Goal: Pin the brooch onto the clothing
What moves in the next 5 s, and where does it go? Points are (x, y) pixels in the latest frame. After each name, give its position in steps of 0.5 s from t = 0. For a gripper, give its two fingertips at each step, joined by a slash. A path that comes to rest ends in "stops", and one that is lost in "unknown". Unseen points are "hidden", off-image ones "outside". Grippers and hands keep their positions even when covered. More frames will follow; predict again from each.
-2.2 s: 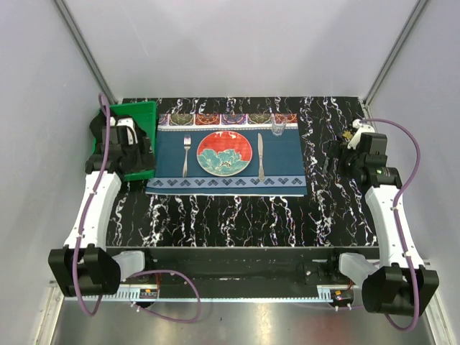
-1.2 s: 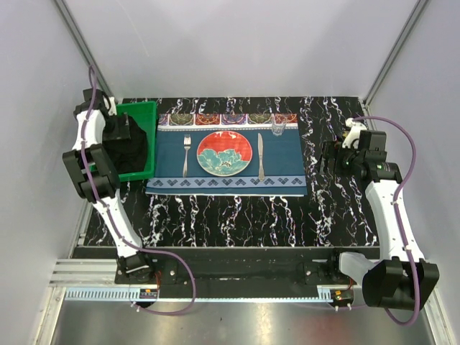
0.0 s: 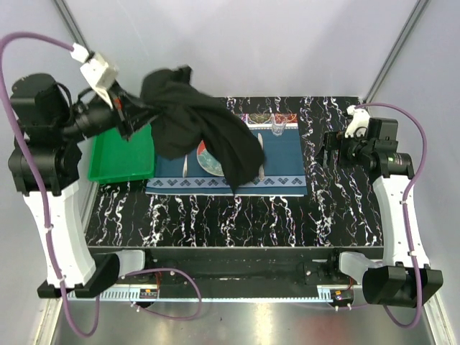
black button-up shirt: (205, 126) (223, 207) (230, 241) (230, 241) (230, 241) (230, 235) (214, 221) (187, 208) (176, 214) stops
left gripper: (160, 109)/(158, 113) (168, 157)/(152, 171) (198, 170)/(176, 186) (239, 220)/(215, 218) (269, 262)/(252, 253) (266, 241)/(259, 236) (210, 185)/(206, 184) (141, 152)/(135, 155) (183, 214)/(161, 219) (234, 276)/(212, 274) (236, 278)/(224, 278)
right gripper: (319, 162)/(335, 166) (311, 171)/(328, 176) (306, 176)/(323, 181) (306, 169)/(324, 174) (309, 165)/(326, 170) (310, 164)/(328, 169) (298, 173)/(315, 175) (280, 185)/(298, 183) (294, 166)/(313, 168) (293, 168)/(313, 170) (293, 173)/(312, 173)

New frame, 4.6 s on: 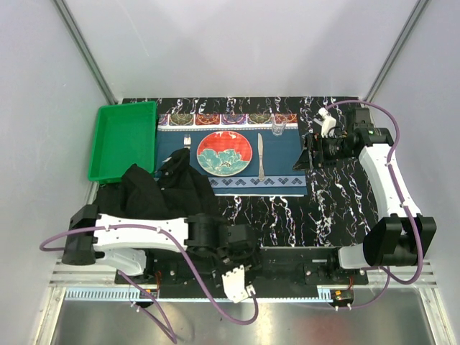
black button-up shirt: (176, 214) (176, 214) (170, 199) (166, 194) (165, 196) (163, 179) (177, 155) (213, 158) (223, 190) (222, 205) (221, 213)
left gripper: (240, 277)/(218, 276) (234, 279)/(226, 279) (164, 130)/(158, 130) (120, 90)/(117, 91) (110, 107)/(107, 108) (98, 90)/(95, 92) (62, 55)/(58, 58) (45, 29)/(42, 32) (119, 46)/(118, 50) (203, 76)/(202, 80) (247, 92)/(246, 95)
right gripper: (293, 168)/(313, 170) (293, 175)/(312, 175) (281, 192)/(299, 188) (249, 213)/(268, 218) (220, 230)/(241, 240) (250, 189)/(263, 196) (327, 119)/(328, 123) (368, 87)/(369, 92) (306, 94)/(309, 99) (283, 126)/(276, 142) (275, 120)/(259, 148)

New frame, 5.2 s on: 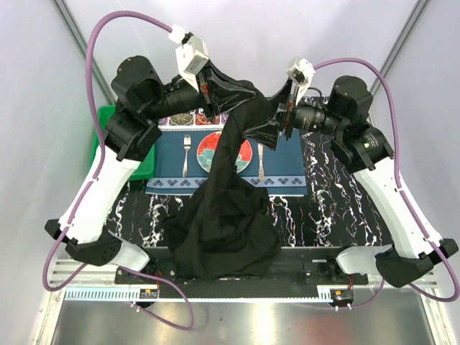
black button-up shirt: (221, 213) (231, 210) (259, 205) (262, 206) (264, 203) (266, 199) (267, 198) (266, 191) (263, 172) (282, 207) (278, 219)
left gripper: (255, 93)/(254, 96) (220, 73)/(239, 96) (213, 122)/(204, 140) (219, 185)/(201, 193) (215, 211)/(193, 213) (209, 205)/(188, 207) (214, 196)/(192, 204) (206, 200)/(197, 200) (186, 204)/(182, 202) (230, 234)/(210, 227) (248, 159)/(232, 168)
right gripper: (264, 104)/(244, 134) (294, 113)/(293, 117) (370, 145)/(368, 148) (384, 161)/(381, 164) (385, 150)/(383, 153) (381, 134)/(378, 136) (383, 129)/(380, 131) (389, 124)/(386, 126) (403, 111)/(400, 113) (416, 138)/(412, 139) (389, 159)/(385, 161)

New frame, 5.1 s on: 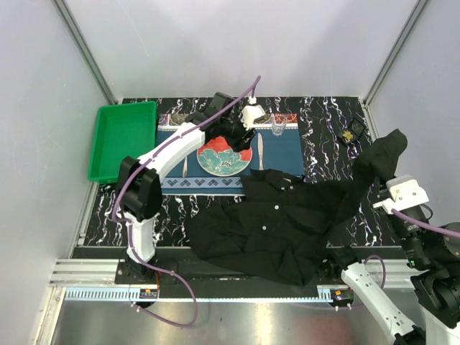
black button-up shirt: (277, 223) (273, 224) (273, 224) (274, 226) (278, 231) (280, 231) (280, 231) (280, 231) (280, 231) (278, 227) (270, 217)
left gripper: (254, 137)/(239, 151) (259, 157)/(244, 172) (256, 166)/(245, 177) (264, 194)/(256, 199) (270, 218)/(258, 220) (264, 195)/(241, 202) (290, 224)/(270, 230) (306, 248)/(289, 252) (306, 246)/(297, 247) (267, 203)/(263, 204) (165, 115)/(162, 118)
right gripper: (381, 165)/(377, 167) (349, 151)/(345, 153) (353, 150)/(349, 152) (358, 150)/(354, 152) (361, 152)/(358, 154) (364, 155)/(361, 158) (376, 156)/(373, 158) (386, 156)/(382, 158) (387, 156)/(383, 158) (392, 157)/(388, 159) (403, 158)/(399, 159)

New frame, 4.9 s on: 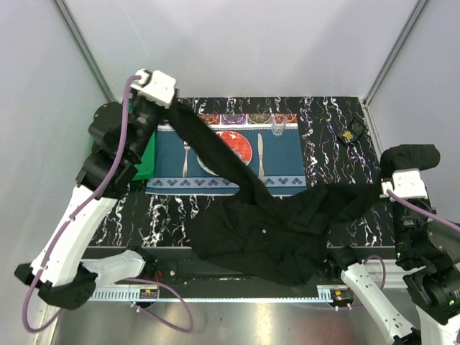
black button-up shirt: (272, 217) (260, 216) (250, 221) (244, 223) (240, 224) (239, 224) (237, 221) (234, 217) stops
left gripper: (172, 112)/(170, 115) (100, 136)/(97, 139) (94, 155)/(91, 158) (94, 162)/(86, 165) (116, 158)/(98, 167) (166, 189)/(147, 196) (178, 185)/(166, 187) (183, 158)/(178, 162) (198, 154)/(180, 171) (197, 149)/(181, 168) (197, 147)/(181, 167)
right gripper: (404, 158)/(400, 160) (392, 156)/(388, 158) (363, 161)/(359, 163) (357, 184)/(351, 186) (349, 207)/(336, 201) (332, 214)/(308, 193) (336, 215)/(313, 196) (353, 212)/(332, 197) (366, 179)/(352, 175) (351, 176)/(337, 166) (343, 169)/(337, 166)

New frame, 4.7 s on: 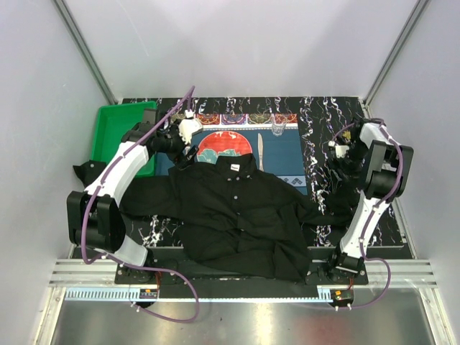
left gripper: (198, 149)/(181, 167) (196, 146)/(181, 165) (194, 143)/(178, 163) (192, 143)/(176, 164) (193, 145)/(177, 166) (193, 149)/(177, 169) (185, 146)/(172, 168) (177, 144)/(167, 167) (180, 144)/(169, 166) stops
right gripper: (348, 181)/(335, 174) (348, 159)/(345, 158) (382, 151)/(377, 146) (401, 178)/(382, 158) (364, 186)/(344, 171) (344, 195)/(324, 182) (360, 200)/(342, 190) (377, 205)/(362, 198) (383, 194)/(370, 187) (387, 185)/(374, 178) (380, 194)/(368, 188)

